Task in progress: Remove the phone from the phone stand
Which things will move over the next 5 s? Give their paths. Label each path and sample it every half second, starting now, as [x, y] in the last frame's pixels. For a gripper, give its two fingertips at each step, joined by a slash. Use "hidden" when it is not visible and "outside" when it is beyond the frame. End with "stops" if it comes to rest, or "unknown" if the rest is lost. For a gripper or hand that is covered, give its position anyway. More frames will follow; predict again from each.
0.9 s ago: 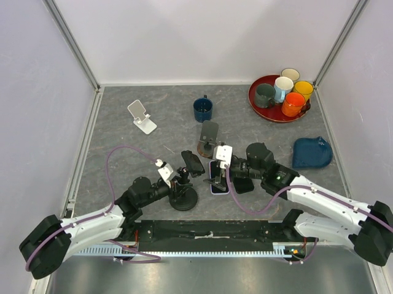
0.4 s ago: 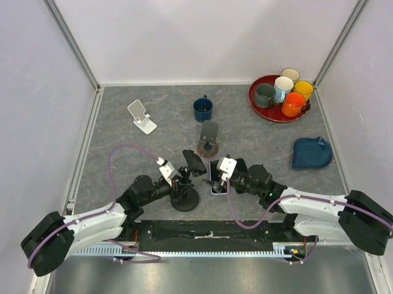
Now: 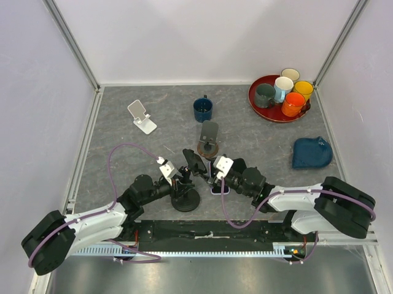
black phone: [195, 162] [195, 160] [199, 159] [212, 143] [238, 153] [251, 158] [255, 161] stops
black clamp phone stand with round base: [185, 187] [185, 186] [184, 186] [180, 181] [173, 175] [171, 174] [170, 174] [170, 174] [170, 174] [176, 161] [181, 151]
robot's left gripper: [193, 182]/[194, 184] [194, 182]/[195, 184] [191, 179]/[192, 181] [185, 174]/[186, 176] [175, 166]/[176, 167] [173, 165]/[174, 166] [172, 166]/[174, 167] [172, 166]/[173, 167] [172, 166]/[173, 167] [174, 157]/[176, 157] [183, 138]/[185, 139]
robot's right gripper: [197, 173]/[204, 159] [194, 166]/[198, 161] [204, 163]/[205, 161] [218, 150]/[220, 149] [242, 157]/[244, 156] [264, 163]/[266, 162] [266, 169]/[268, 168] [253, 175]/[265, 168] [247, 167]/[264, 159] [245, 143]/[267, 134] [241, 146]/[261, 135]

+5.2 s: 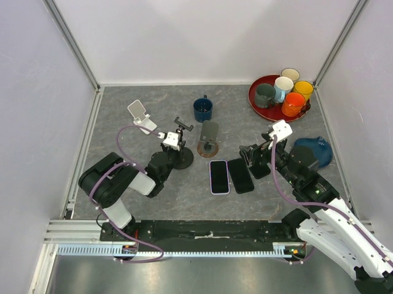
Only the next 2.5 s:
robot's left gripper: [183, 140]/[185, 140] [177, 145]/[188, 149] [163, 139]/[175, 141] [129, 140]/[146, 141] [107, 143]/[127, 142] [108, 144]/[130, 145]
robot's right gripper: [241, 146]/[261, 134] [241, 146]/[261, 134] [250, 145]/[272, 134] [292, 140]/[320, 138] [304, 143]/[331, 148] [301, 142]/[328, 147]

